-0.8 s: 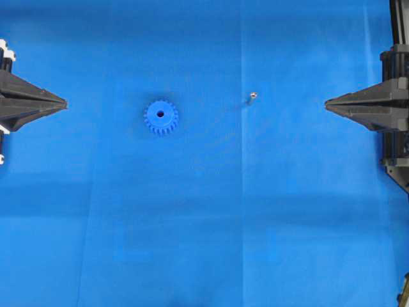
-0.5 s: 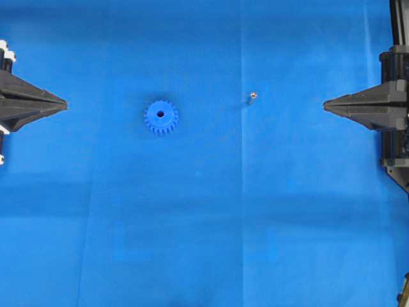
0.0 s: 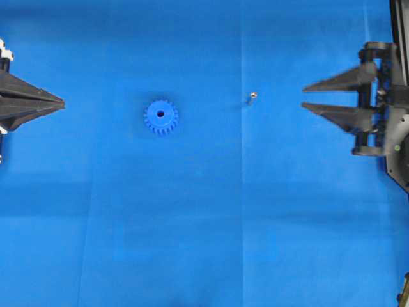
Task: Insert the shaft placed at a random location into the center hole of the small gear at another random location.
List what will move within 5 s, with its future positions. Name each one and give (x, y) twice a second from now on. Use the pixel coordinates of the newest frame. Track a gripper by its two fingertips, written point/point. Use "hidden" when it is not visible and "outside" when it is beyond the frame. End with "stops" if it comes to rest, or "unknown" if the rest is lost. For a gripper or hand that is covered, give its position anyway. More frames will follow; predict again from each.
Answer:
small metal shaft: (252, 98) (252, 98) (252, 98) (252, 98) (254, 96) (258, 95) (218, 92) (174, 92) (154, 94) (150, 99) (152, 104)
robot's left gripper: (60, 98)/(59, 102) (61, 99)/(61, 103) (63, 101)/(62, 105) (64, 102)/(64, 106) stops
robot's right gripper: (306, 106)/(307, 84) (260, 110)/(269, 76) (243, 109)/(255, 81) (250, 97)/(251, 94) (252, 94)/(253, 91) (256, 91)/(257, 88) (218, 88)/(219, 85) (167, 89)/(168, 85) (143, 88)/(144, 84) (145, 104)/(146, 100) (146, 100)/(147, 96)

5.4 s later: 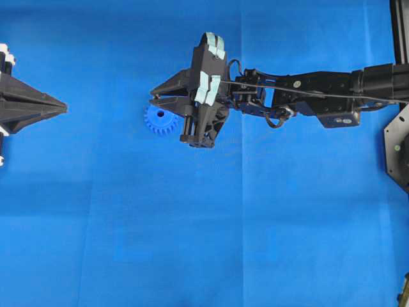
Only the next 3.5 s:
small metal shaft: (156, 98) (158, 106) (158, 108) (159, 109) (160, 111) stops
robot's right gripper: (151, 95)/(152, 91) (152, 105)/(153, 101) (152, 104)/(154, 101) (153, 105)/(154, 102) (155, 109)/(156, 105) (156, 109)/(158, 106) (153, 120)/(164, 91) (155, 112)/(167, 79)

